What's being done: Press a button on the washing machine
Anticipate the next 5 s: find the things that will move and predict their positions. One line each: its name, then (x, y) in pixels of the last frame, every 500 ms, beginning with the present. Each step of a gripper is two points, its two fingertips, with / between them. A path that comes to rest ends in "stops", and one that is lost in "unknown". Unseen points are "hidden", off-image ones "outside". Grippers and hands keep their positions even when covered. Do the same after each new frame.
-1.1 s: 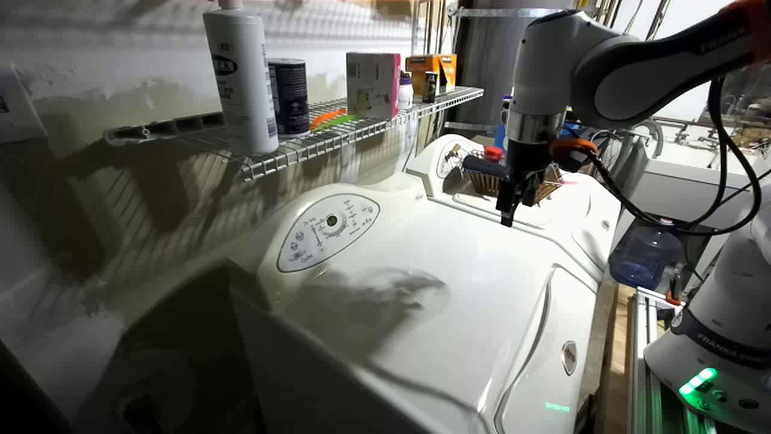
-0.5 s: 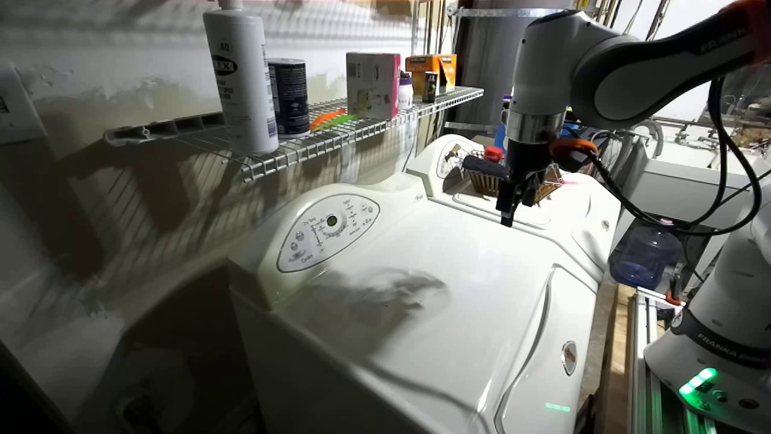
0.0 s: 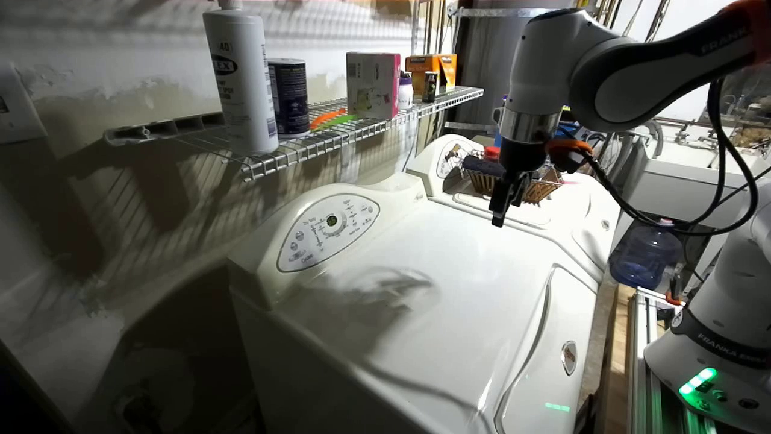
gripper: (514, 205)/(497, 224) (449, 213)/(436, 227) (399, 231)/(390, 236) (385, 223)/(384, 224) (367, 220)/(367, 220) (360, 221)/(360, 221) (357, 223)/(357, 223) (349, 223)/(349, 223) stops

